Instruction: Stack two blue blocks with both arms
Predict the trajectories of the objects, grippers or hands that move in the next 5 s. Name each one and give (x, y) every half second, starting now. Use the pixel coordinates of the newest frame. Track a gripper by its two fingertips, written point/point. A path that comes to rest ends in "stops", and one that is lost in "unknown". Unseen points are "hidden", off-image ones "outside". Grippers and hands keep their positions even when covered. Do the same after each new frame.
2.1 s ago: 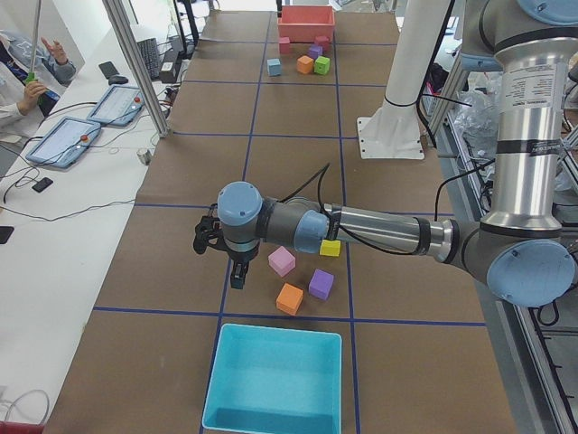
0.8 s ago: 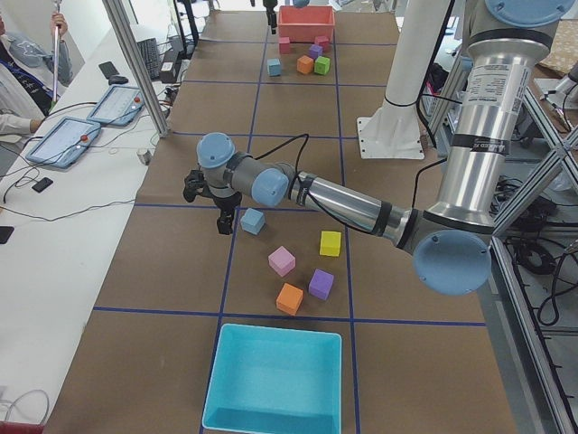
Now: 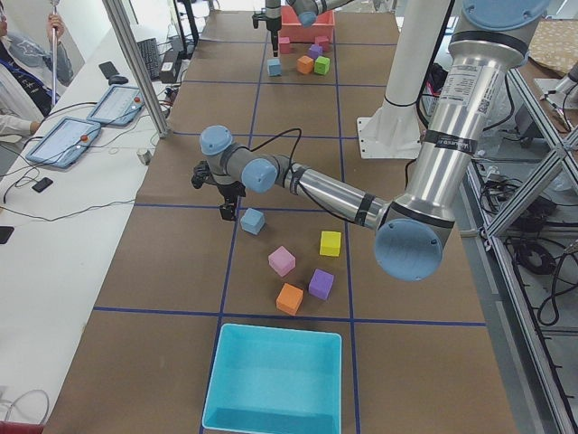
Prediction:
light blue block: (274, 67) (274, 67) (274, 67) (274, 67) (274, 67) (274, 67) (274, 67) (274, 67) (271, 69) (269, 71) (274, 87)
robot's right gripper: (275, 54)/(274, 46) (271, 60)/(270, 52) (271, 65)/(269, 56) (271, 66)/(268, 57) (270, 68)/(267, 59) (271, 70)/(268, 61) (271, 71)/(269, 64) (271, 71)/(269, 66) (266, 70)/(264, 65) (264, 78)/(264, 72) (267, 93)/(268, 87)

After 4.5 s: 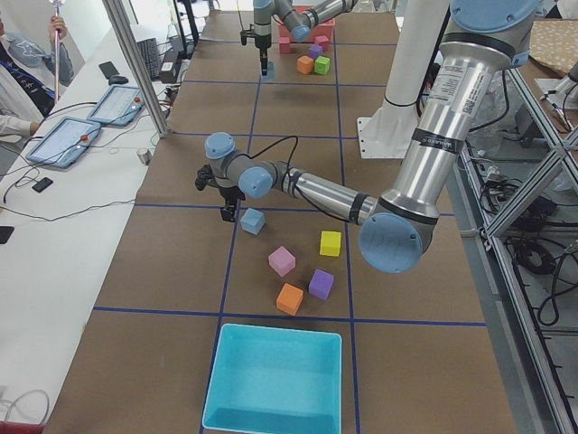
light blue block: (268, 71) (273, 86) (278, 101) (283, 105) (291, 111) (297, 115) (300, 120) (301, 125) (297, 126) (292, 128) (288, 129)
light blue block: (253, 221) (253, 221) (253, 221) (253, 221) (253, 221) (253, 221) (254, 217) (256, 211) (256, 202) (255, 193) (255, 183)
robot's left gripper: (234, 220)/(243, 200) (235, 221)/(246, 201) (238, 221)/(248, 202) (239, 223)/(250, 205) (242, 226)/(252, 208) (245, 229)/(254, 213) (248, 226)/(255, 214) (251, 217)/(257, 204) (252, 211)/(256, 198) (252, 204)/(256, 192) (251, 190)/(254, 177)
robot's right gripper: (263, 77)/(263, 71) (266, 92)/(268, 86) (272, 103)/(274, 97) (277, 109)/(280, 102) (284, 114)/(287, 106) (291, 120)/(293, 112) (295, 124)/(298, 116) (295, 128)/(297, 120) (292, 131)/(294, 122) (290, 130)/(293, 119) (284, 122)/(287, 111)

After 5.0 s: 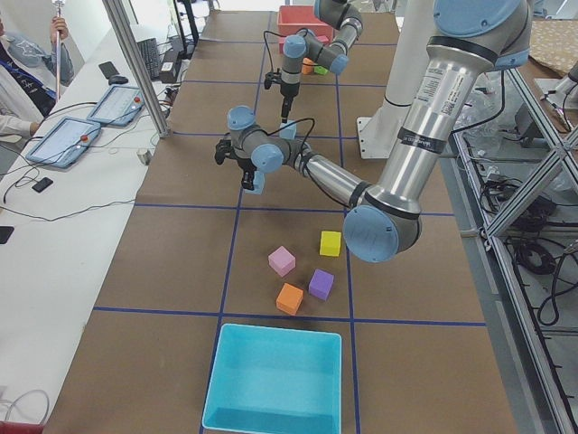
light blue block: (255, 183) (255, 162) (256, 142) (260, 127) (267, 117) (274, 114) (282, 115) (284, 115) (287, 116) stops
robot's left gripper: (250, 189)/(254, 176) (247, 164)/(249, 152) (251, 142)/(253, 131) (261, 127)/(262, 116) (266, 119)/(267, 110) (269, 119)/(271, 109) (278, 120)/(279, 111) (284, 121)/(285, 112) stops
robot's right gripper: (283, 121)/(287, 109) (273, 95)/(276, 84) (267, 82)/(267, 70) (265, 77)/(265, 66) stops

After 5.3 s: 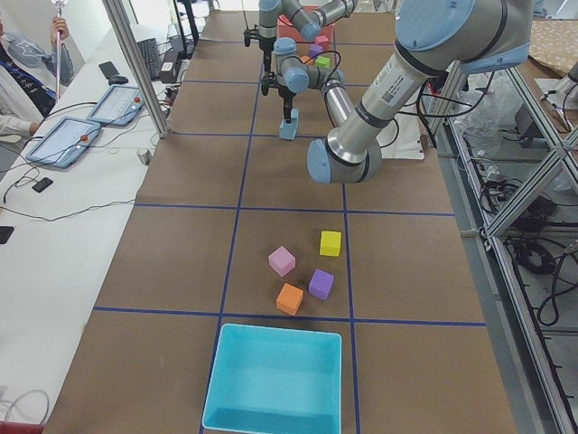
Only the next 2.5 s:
robot's left gripper: (288, 122)/(289, 108) (284, 118)/(285, 104) (265, 118)/(270, 103) (230, 139)/(241, 121) (204, 186)/(220, 165) (197, 270)/(215, 242)
robot's right gripper: (266, 76)/(266, 65) (264, 74)/(264, 62) (252, 55)/(251, 44) (251, 34)/(250, 24) (266, 13)/(266, 5) (276, 7)/outside

